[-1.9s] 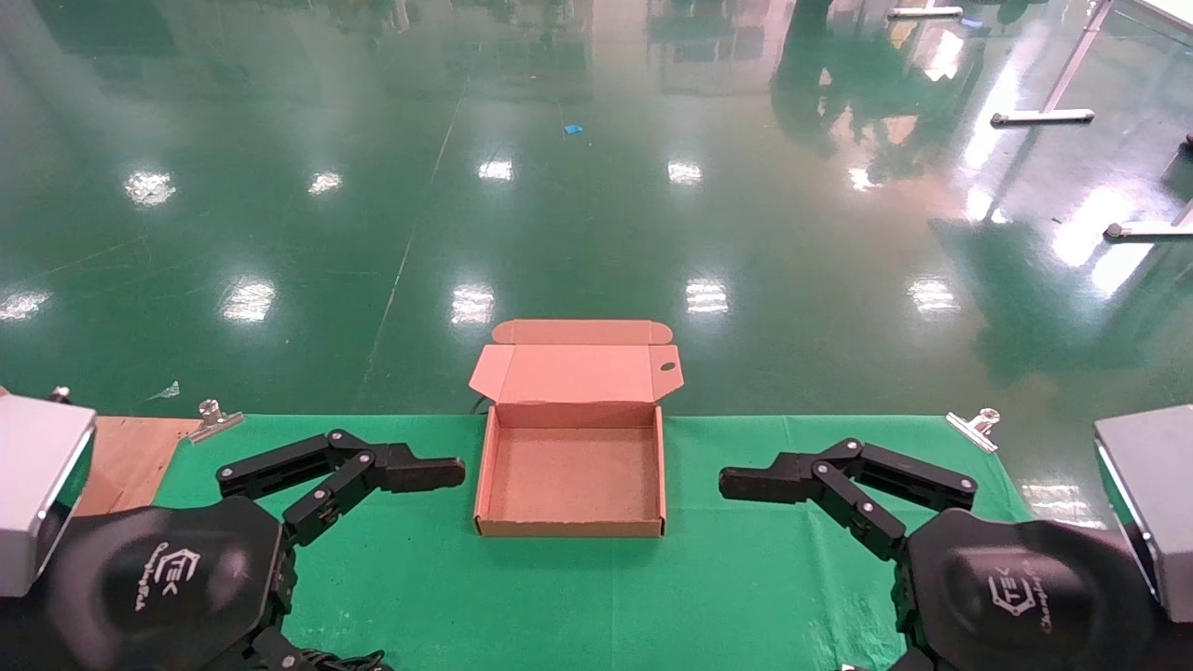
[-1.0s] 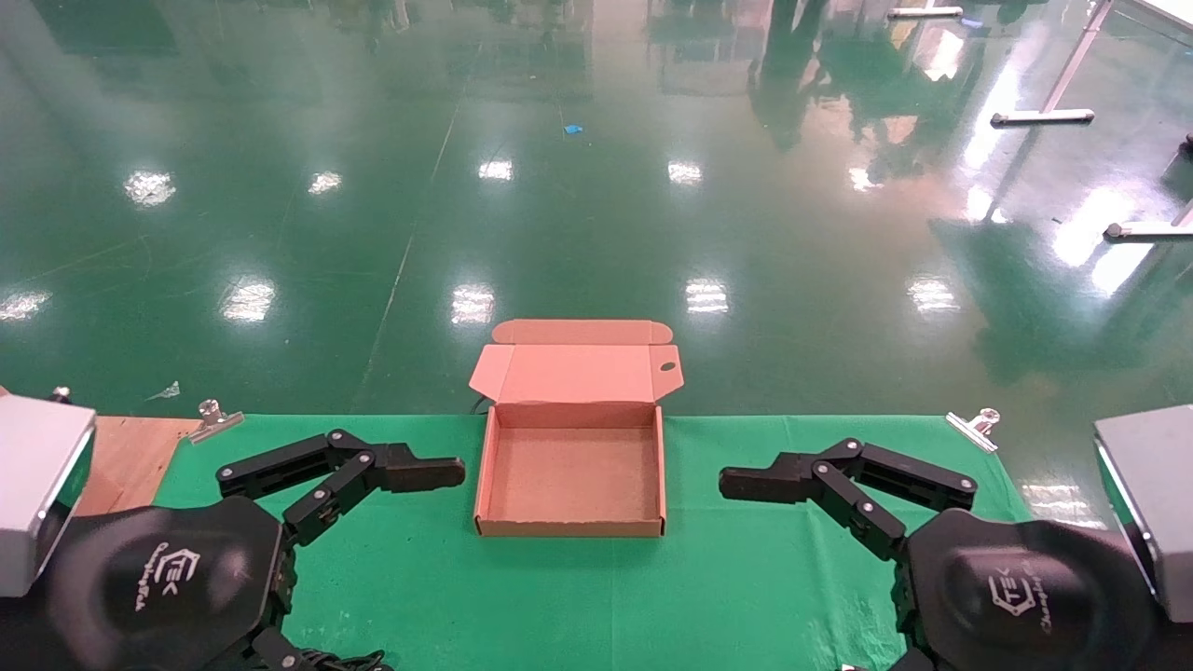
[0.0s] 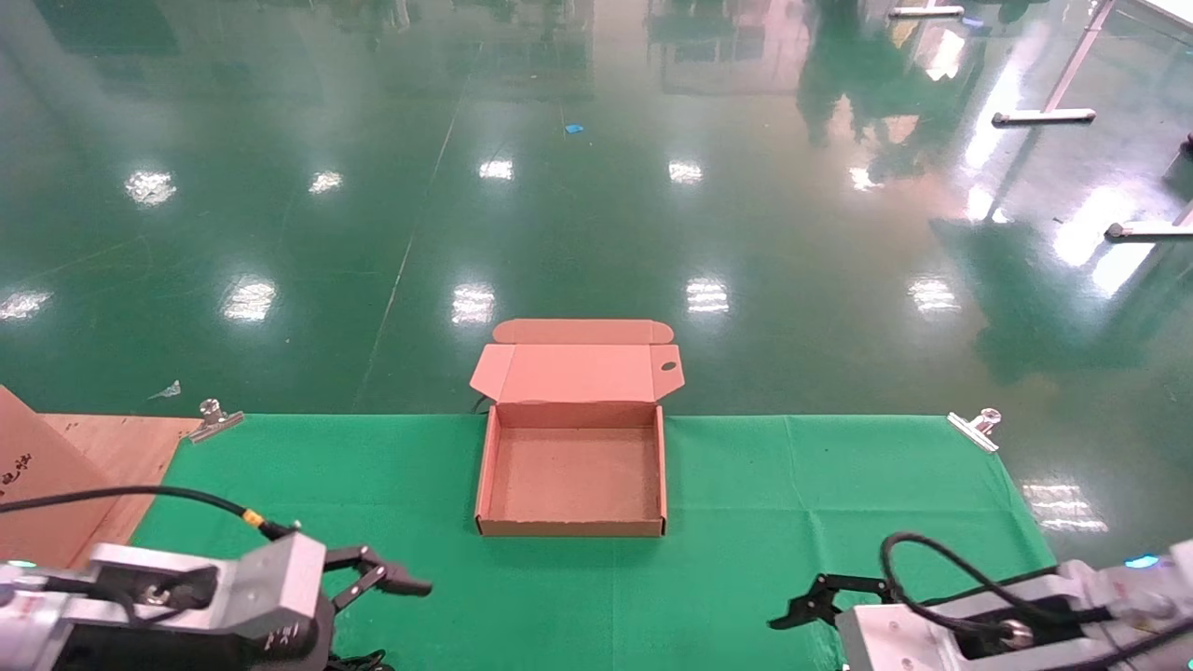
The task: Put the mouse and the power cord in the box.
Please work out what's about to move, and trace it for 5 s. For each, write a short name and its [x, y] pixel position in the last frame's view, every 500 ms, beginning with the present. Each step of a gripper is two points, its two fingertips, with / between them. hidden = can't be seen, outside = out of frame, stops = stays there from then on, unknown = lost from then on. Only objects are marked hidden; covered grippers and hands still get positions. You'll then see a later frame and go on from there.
black wired mouse: hidden hidden hidden hidden hidden hidden hidden [984, 649] [765, 507] [685, 433] [655, 402]
bundled black power cord: [335, 664] [335, 664] [335, 664] [335, 664] [335, 664] hidden hidden [339, 632] [405, 468] [450, 331] [473, 321]
robot's left gripper: outside/[420, 595] outside/[344, 630] outside/[320, 630] outside/[319, 633] outside/[318, 644] outside outside [319, 665]/[325, 648] [386, 483]/[392, 468] [438, 346]/[441, 332] [450, 329]/[453, 315]
robot's right gripper: outside/[780, 650] outside/[848, 653] outside/[864, 658] outside/[862, 663] outside/[869, 669] outside outside [846, 628]/[843, 622] [746, 474]/[744, 469] [650, 364]/[648, 359] [618, 332]/[617, 327]

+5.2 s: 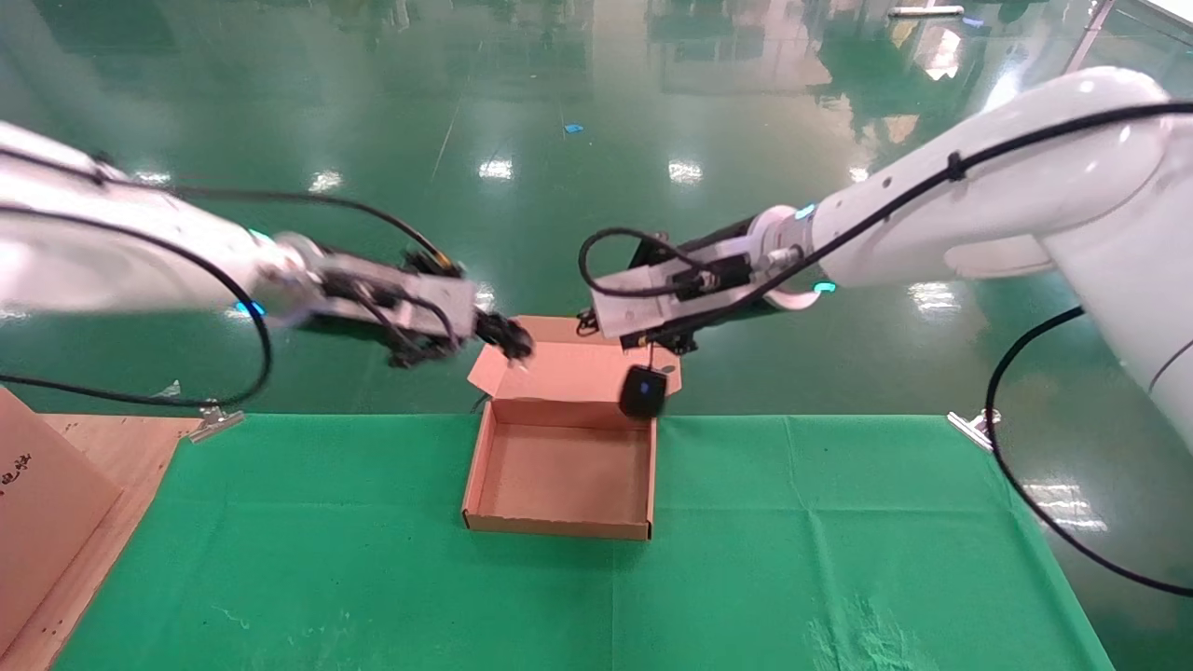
black wired mouse: [643, 391] [680, 396] [704, 458] [696, 472] [677, 511] [635, 501] [593, 492] [577, 491] [579, 497] [571, 502] [569, 503]
bundled black power cord: [481, 328] [562, 376] [578, 427] [585, 434] [587, 439] [582, 437] stops
robot's left gripper: [471, 341]/[474, 328] [545, 375]/[546, 362] [559, 421]/[560, 409] [567, 430]/[568, 414] [550, 405]/[551, 371] [481, 384]/[473, 325] [414, 379]/[396, 308] [407, 378]/[387, 306] [409, 378]/[389, 306] [436, 379]/[410, 305] [459, 392]/[426, 310]
robot's right gripper: [621, 328]/[620, 323] [663, 357]/[661, 353] [679, 405]/[677, 399] [682, 411]/[680, 406] [646, 381]/[645, 376] [562, 344]/[561, 339] [528, 425]/[526, 420] [563, 454]/[561, 449] [566, 459]/[560, 443] [552, 519]/[544, 469] [539, 571]/[548, 486]

